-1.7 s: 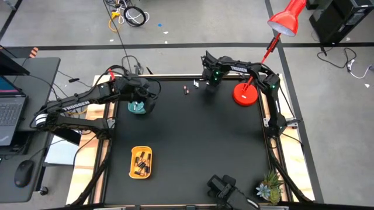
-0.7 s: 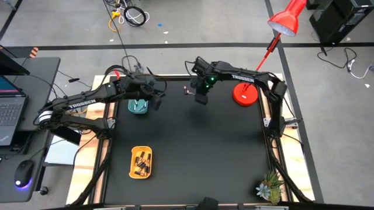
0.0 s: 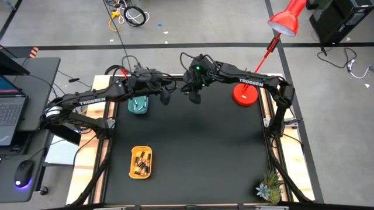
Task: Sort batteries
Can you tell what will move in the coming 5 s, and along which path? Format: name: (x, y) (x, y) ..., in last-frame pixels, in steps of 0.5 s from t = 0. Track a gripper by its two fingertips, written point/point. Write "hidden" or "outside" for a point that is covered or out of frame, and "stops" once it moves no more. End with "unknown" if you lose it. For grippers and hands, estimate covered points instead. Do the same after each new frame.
small silver battery: (181, 90) hidden hidden hidden hidden (142, 97) stops
robot's left gripper: (172, 82)/(176, 87) (175, 84)/(177, 88) (170, 91)/(170, 92) (140, 100)/(140, 101) (138, 95)/(144, 99) (149, 91)/(153, 93) (155, 79)/(160, 83) (154, 79)/(159, 80) stops
robot's right gripper: (181, 91)/(181, 91) (177, 92)/(177, 91) (178, 92)/(179, 90) (181, 89)/(181, 85) (184, 87)/(186, 83) (192, 84)/(194, 81) (197, 81)/(199, 77) (203, 83)/(206, 79) (204, 86)/(206, 82) (181, 86)/(182, 82) (194, 81)/(197, 77)

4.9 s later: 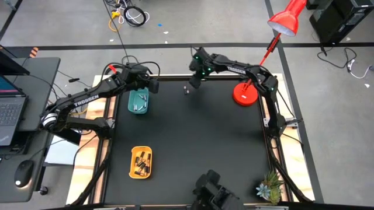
small silver battery: hidden hidden hidden hidden hidden hidden hidden (205, 87) (213, 93) (216, 96) hidden
robot's right gripper: (191, 80)/(193, 76) (195, 84)/(198, 80) (197, 86)/(199, 83) (198, 87)/(201, 85) (199, 88)/(202, 86) (202, 90)/(205, 88) (198, 84)/(201, 82) (199, 84)/(202, 82) (205, 87)/(207, 85) (213, 95)/(215, 92) (214, 100)/(216, 98)

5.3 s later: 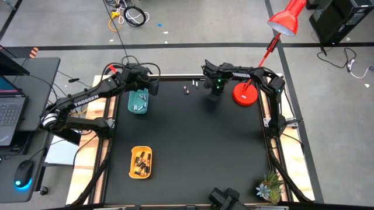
small silver battery: hidden hidden (182, 74) (181, 74) hidden hidden hidden (139, 105) stops
robot's left gripper: (154, 80)/(159, 82) (163, 72)/(166, 75) (174, 64)/(177, 69) (182, 67)/(184, 71) (172, 75)/(172, 76) (144, 105)/(144, 105) (139, 105)/(143, 107) (147, 91)/(152, 93) (150, 90)/(154, 92) stops
robot's right gripper: (214, 99)/(214, 98) (199, 82)/(200, 81) (184, 76)/(184, 75) (180, 77)/(180, 76) (183, 74)/(184, 70) (186, 76)/(188, 72) (186, 81)/(188, 77) (197, 83)/(201, 80) (194, 84)/(198, 81) (196, 88)/(198, 86) (196, 90)/(197, 90)

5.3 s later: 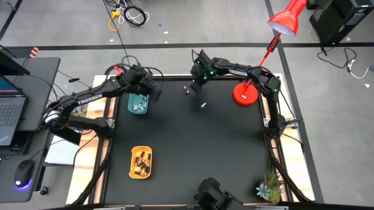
small silver battery: (203, 105) (209, 124) hidden hidden hidden hidden hidden hidden hidden (181, 91) hidden
robot's left gripper: (158, 90)/(162, 92) (164, 92)/(167, 94) (164, 98)/(167, 101) (166, 104)/(168, 107) (165, 105)/(167, 108) (166, 105)/(168, 108) (165, 105)/(168, 108) (165, 105)/(168, 108) (167, 104)/(169, 107) (176, 99)/(177, 102) (179, 92)/(180, 97)
robot's right gripper: (193, 85)/(193, 85) (201, 102)/(202, 99) (218, 131)/(221, 128) (226, 131)/(231, 129) (231, 135)/(235, 133) (223, 129)/(227, 128) (215, 129)/(220, 128) (219, 129)/(219, 129) (208, 121)/(209, 120) (185, 98)/(185, 98) (178, 90)/(178, 90)

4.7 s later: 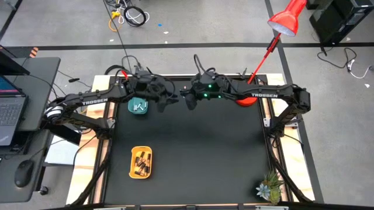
small silver battery: (181, 91) hidden hidden hidden (156, 170) hidden hidden hidden hidden hidden hidden
robot's left gripper: (177, 96)/(178, 100) (179, 89)/(180, 94) (180, 91)/(180, 91) (177, 88)/(177, 88) (147, 127)/(147, 128) (142, 184)/(141, 186) (158, 194)/(158, 196) (161, 186)/(161, 192) (162, 156)/(163, 163) (157, 152)/(158, 159) (156, 156)/(157, 164)
robot's right gripper: (181, 93)/(182, 93) (177, 91)/(178, 91) (176, 92)/(177, 92) (178, 95)/(180, 93) (192, 130)/(192, 128) (194, 161)/(193, 157) (190, 159)/(190, 155) (188, 162)/(188, 158) (187, 161)/(187, 157) (192, 156)/(193, 152) (190, 157)/(191, 152)

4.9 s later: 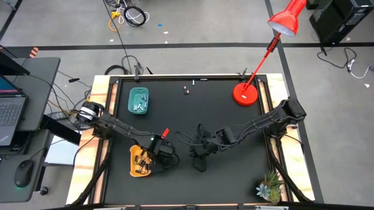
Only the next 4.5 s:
robot's left gripper: (157, 156)/(158, 163) (156, 155)/(157, 163) (157, 154)/(157, 159) (157, 155)/(157, 156) (158, 152)/(158, 153) (157, 147)/(155, 151) (163, 147)/(159, 153) (163, 149)/(159, 154) (164, 152)/(164, 153) (160, 147)/(160, 148)

